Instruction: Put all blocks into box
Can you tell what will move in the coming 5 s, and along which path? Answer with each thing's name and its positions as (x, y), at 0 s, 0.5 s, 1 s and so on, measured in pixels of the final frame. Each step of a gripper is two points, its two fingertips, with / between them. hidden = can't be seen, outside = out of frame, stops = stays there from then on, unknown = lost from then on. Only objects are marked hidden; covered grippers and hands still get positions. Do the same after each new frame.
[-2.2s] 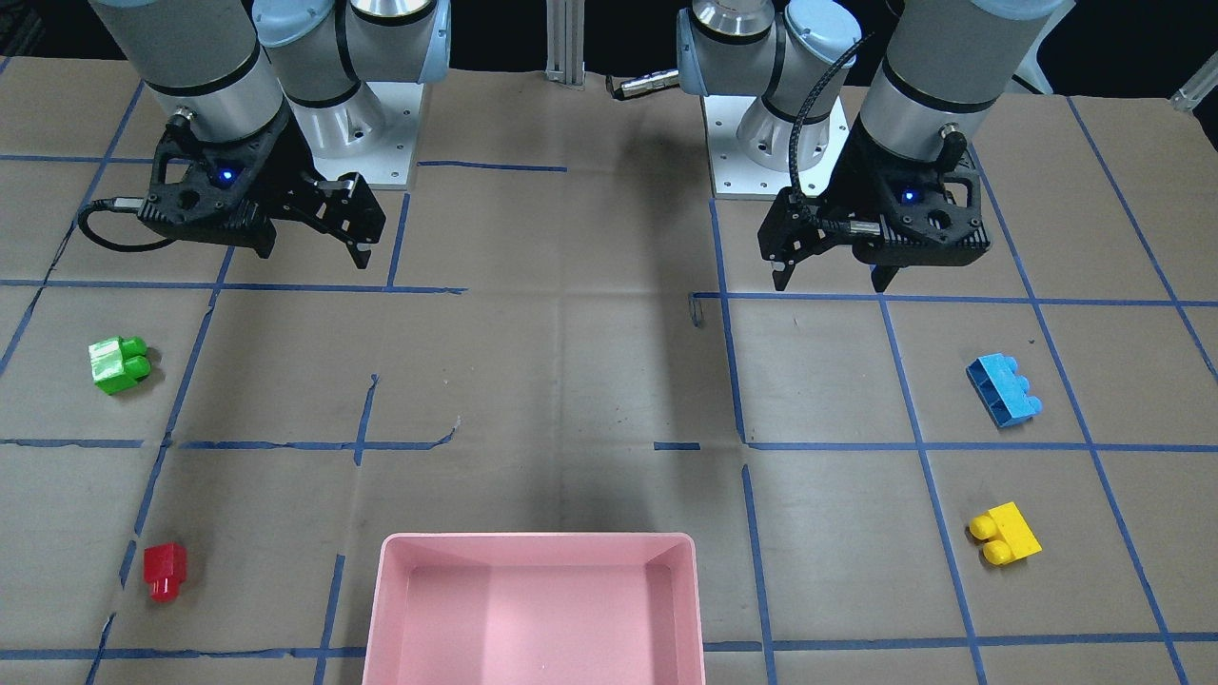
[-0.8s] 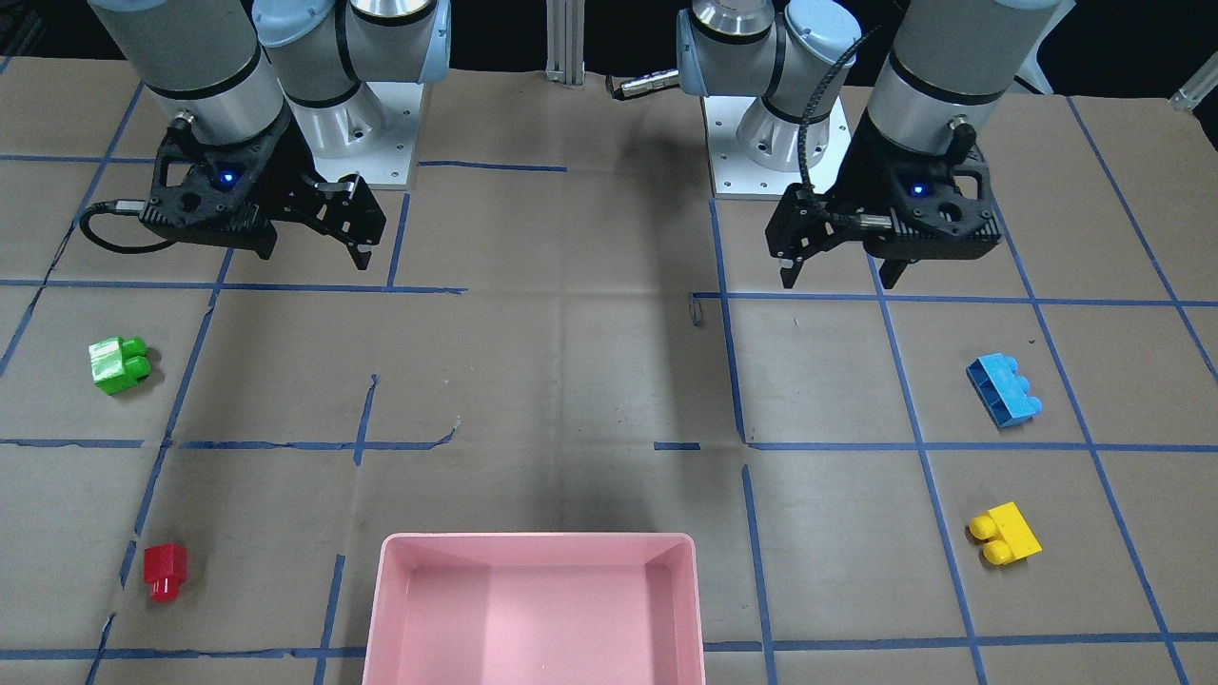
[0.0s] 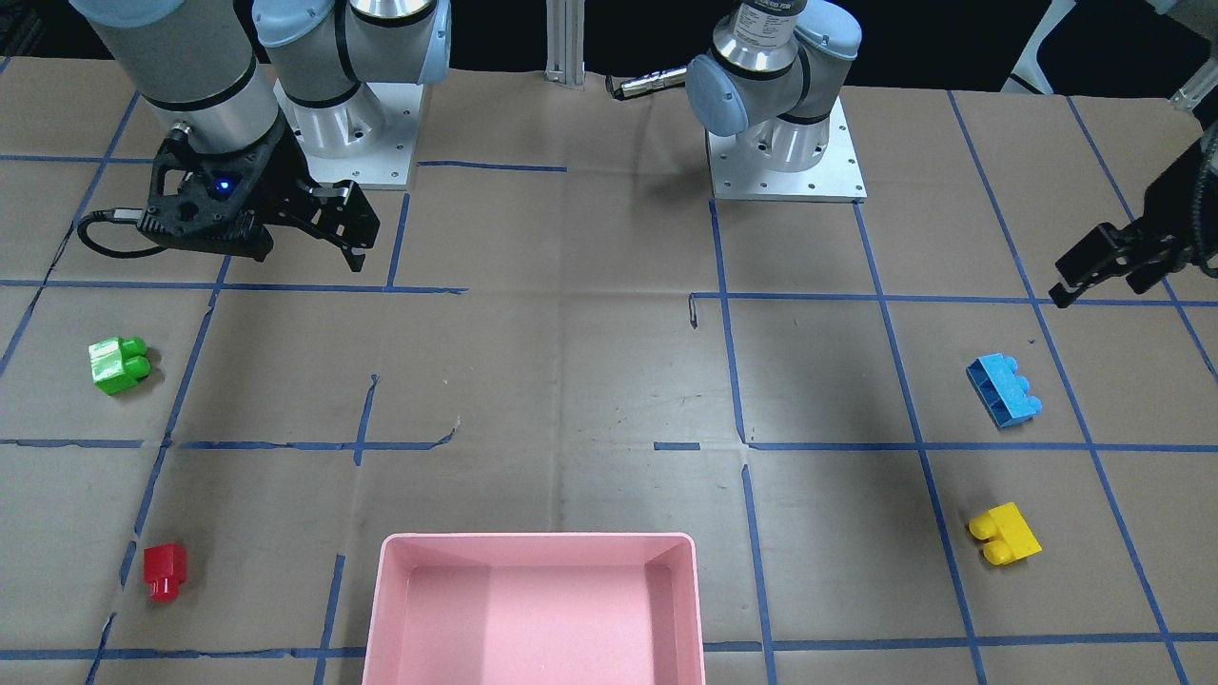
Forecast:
green block: (120, 363) (120, 363) (120, 363) (120, 363) (120, 363) (120, 363) (120, 363) (121, 363) (123, 363) (110, 366) (82, 374)
blue block: (1003, 388) (1003, 388) (1003, 388) (1003, 388) (1003, 388) (1003, 388) (1003, 388) (1016, 393) (1041, 410) (989, 475) (866, 560)
robot's left gripper: (1123, 292)/(1051, 304) (1157, 303)/(1094, 313) (1110, 337)/(1053, 346) (1075, 376)/(1022, 385) (1048, 397)/(998, 405) (1032, 400)/(982, 407) (1023, 401)/(985, 407) (1027, 404)/(993, 409) (1064, 426)/(1019, 427) (1052, 502)/(994, 493) (878, 595)/(815, 590)
robot's right gripper: (356, 266)/(268, 257) (234, 264)/(134, 275) (120, 279)/(20, 297) (127, 313)/(42, 330) (138, 348)/(62, 366) (147, 355)/(75, 373) (156, 355)/(86, 374) (163, 351)/(95, 371) (160, 349)/(95, 368) (150, 355)/(105, 369) (111, 361)/(62, 376)

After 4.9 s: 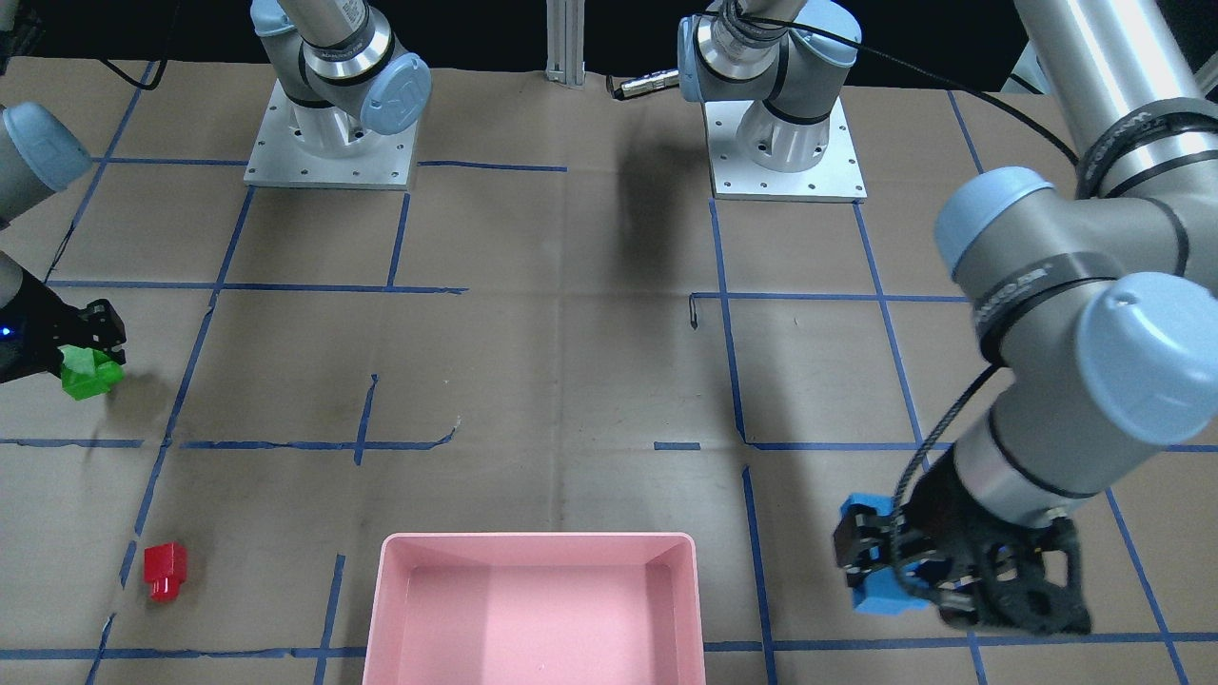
green block: (89, 369) (52, 394) (14, 419) (80, 460) (205, 511) (331, 561) (403, 611) (470, 661) hidden hidden hidden
blue block: (887, 554) (773, 589) (659, 624) (621, 639) (627, 642) stops
robot's left gripper: (917, 580)/(855, 574) (721, 644)/(660, 644) (644, 662)/(586, 666) (659, 660)/(568, 668) (755, 626)/(653, 631) (946, 596)/(846, 596) (1105, 583)/(1024, 596) (1082, 555)/(1016, 570) (1046, 540)/(982, 555) (1044, 532)/(984, 548) (1040, 531)/(980, 547)
robot's right gripper: (121, 360)/(73, 374) (51, 376)/outside (12, 409)/outside (49, 442)/outside (172, 480)/(103, 514) (367, 537)/(304, 568) (507, 627)/(448, 657) (543, 665)/outside (553, 657)/outside (499, 561)/(399, 607) (308, 487)/(208, 518)

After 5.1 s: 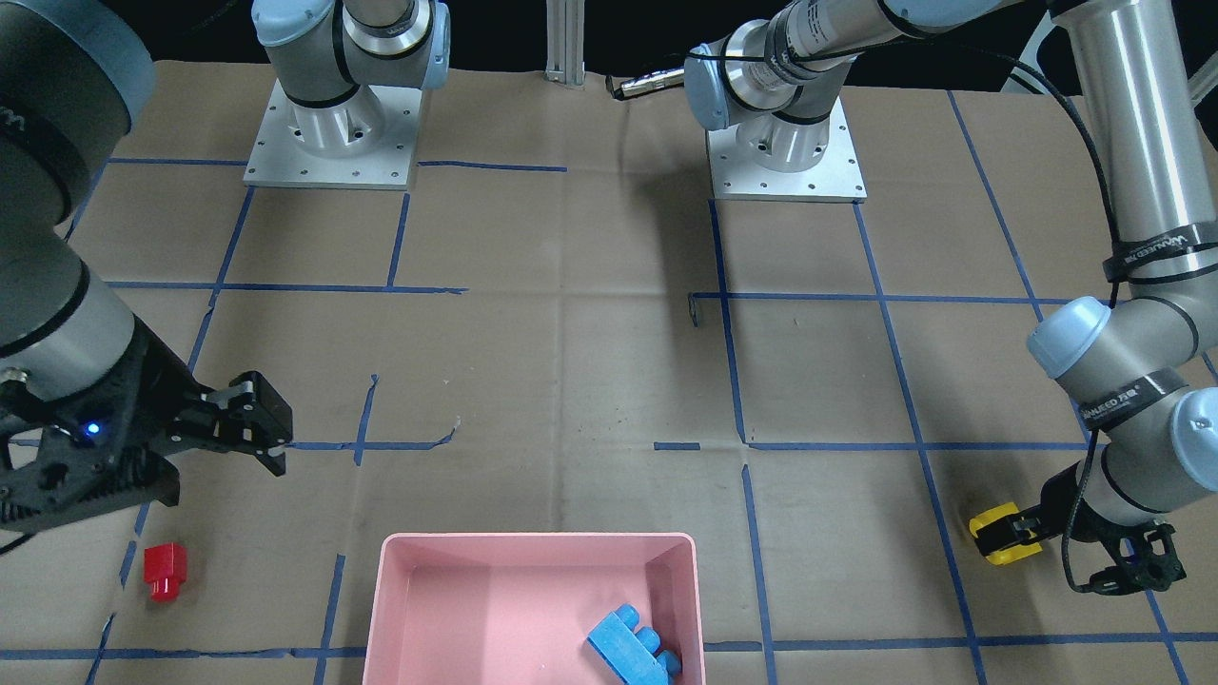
yellow block: (1005, 533) (1020, 536) (1034, 538) (1010, 549) (890, 578) (770, 607) (680, 638) (591, 669) (551, 683) stops
red block: (166, 569) (166, 569) (166, 569) (166, 569) (166, 569) (166, 569) (166, 569) (166, 569) (157, 571) (140, 574) (124, 578)
robot's left gripper: (1039, 531)/(980, 547) (1025, 535)/(977, 548) (1031, 539)/(992, 549) (1063, 550)/(1019, 560) (1029, 594)/(974, 600) (804, 608)/(747, 620) (653, 645)/(596, 660) (642, 655)/(572, 674) (677, 632)/(585, 653) (826, 493)/(724, 502) (866, 305)/(766, 303)
robot's right gripper: (287, 471)/(191, 499) (237, 462)/(138, 477) (196, 488)/(104, 494) (184, 513)/(96, 523) (203, 550)/(117, 566) (207, 568)/(123, 589) (209, 556)/(126, 576) (212, 547)/(131, 566) (203, 554)/(139, 569) (175, 558)/(143, 565) (141, 562)/(105, 570)

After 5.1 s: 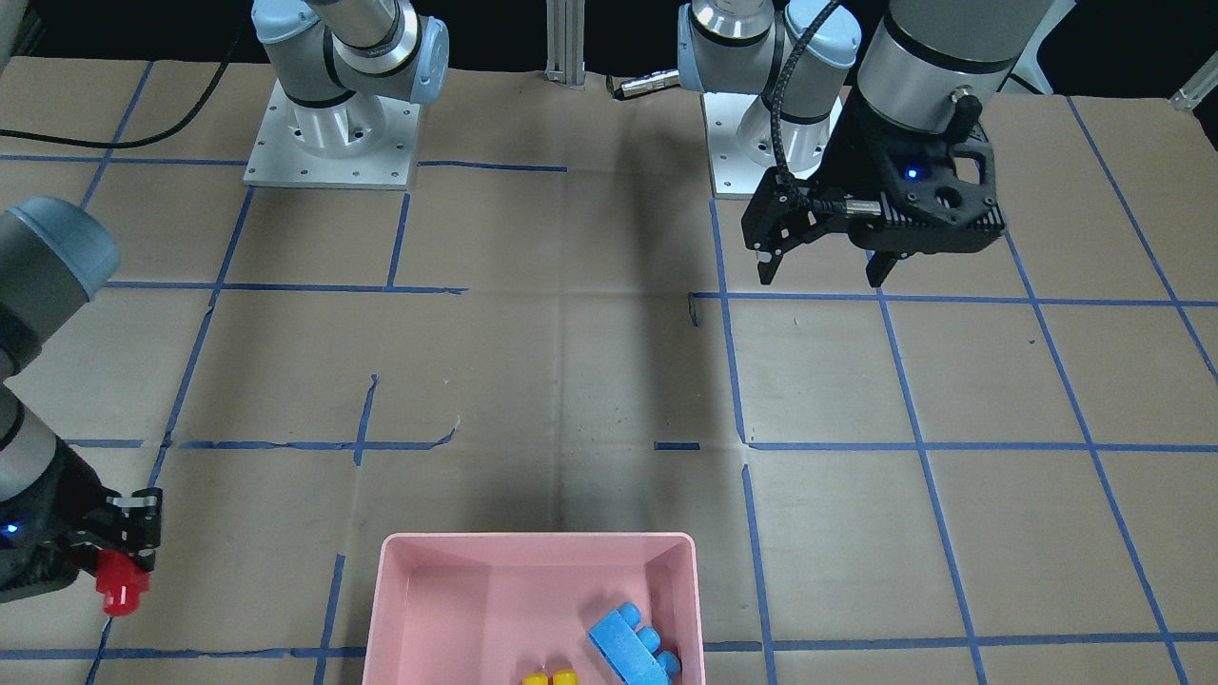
red block: (122, 578) (322, 605) (421, 631) (447, 656) (474, 682) stops
robot's left gripper: (862, 291)/(764, 289) (847, 275)/(754, 266) (878, 291)/(787, 283) stops
robot's right gripper: (154, 564)/(117, 573) (342, 584)/(305, 592) (503, 615)/(468, 622) (536, 658)/(446, 681) (536, 666)/outside (512, 665)/outside (435, 588)/(326, 610) (406, 355)/(297, 371) (405, 227)/(309, 238) (377, 233)/(280, 237) (378, 233)/(281, 237)

